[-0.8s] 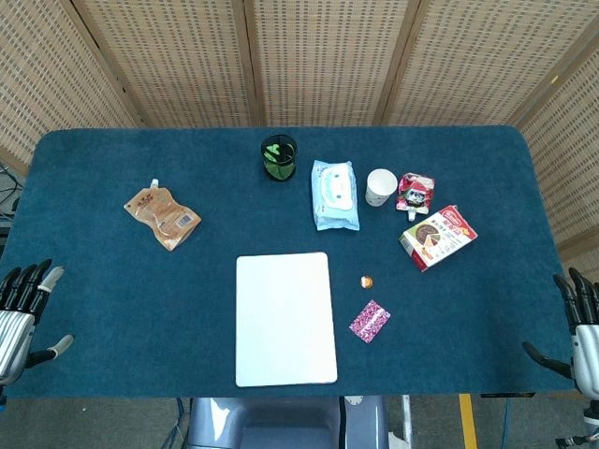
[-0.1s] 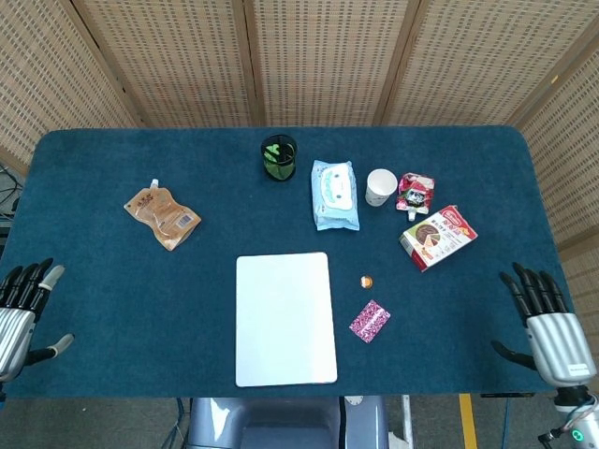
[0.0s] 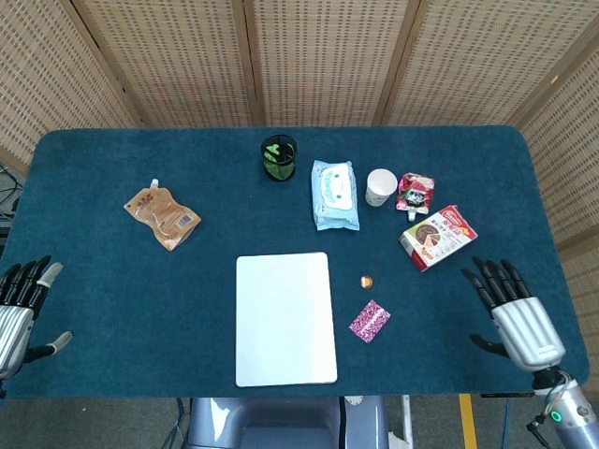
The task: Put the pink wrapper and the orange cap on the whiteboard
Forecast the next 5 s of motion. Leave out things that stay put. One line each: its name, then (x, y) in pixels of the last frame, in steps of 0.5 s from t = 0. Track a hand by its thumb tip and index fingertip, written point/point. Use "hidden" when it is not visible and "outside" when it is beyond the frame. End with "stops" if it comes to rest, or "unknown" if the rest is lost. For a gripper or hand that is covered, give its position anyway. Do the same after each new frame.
pink patterned wrapper: (370, 321) (370, 321) (370, 321) (370, 321) (370, 322) (370, 322) (354, 313) (312, 303) (292, 305) stops
left robot hand: (71, 333)/(61, 265) (75, 330)/(66, 261) (77, 328)/(70, 259) (78, 328)/(71, 259) (79, 328)/(73, 259) (79, 328)/(73, 259) (78, 328)/(71, 259) (75, 326)/(67, 257) (73, 326)/(63, 256) (78, 328)/(72, 259) (81, 328)/(75, 259)
right robot hand: (471, 336)/(463, 270) (401, 317)/(393, 279) (358, 306)/(349, 285) (354, 308)/(345, 288) (353, 312)/(343, 291) (354, 313)/(345, 296) (341, 306)/(335, 295) (301, 297)/(296, 288) (291, 282)/(277, 260) (347, 278)/(338, 254) (365, 279)/(359, 260)

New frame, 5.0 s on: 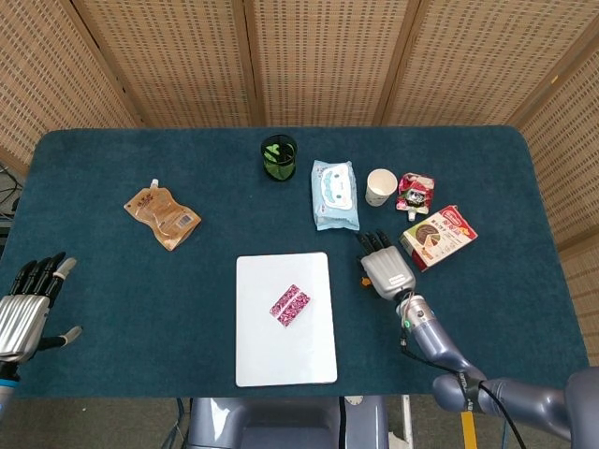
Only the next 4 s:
small orange cap: (366, 282) (366, 282) (366, 282) (366, 282) (366, 282) (343, 284) (308, 294) hidden (286, 300)
right robot hand: (365, 279)/(359, 260) (364, 280)/(359, 263) (364, 280)/(359, 265) (364, 282)/(360, 268) (364, 284)/(361, 272) (343, 289)/(338, 275) (310, 301)/(302, 286) (290, 305)/(281, 288) (287, 302)/(275, 280)

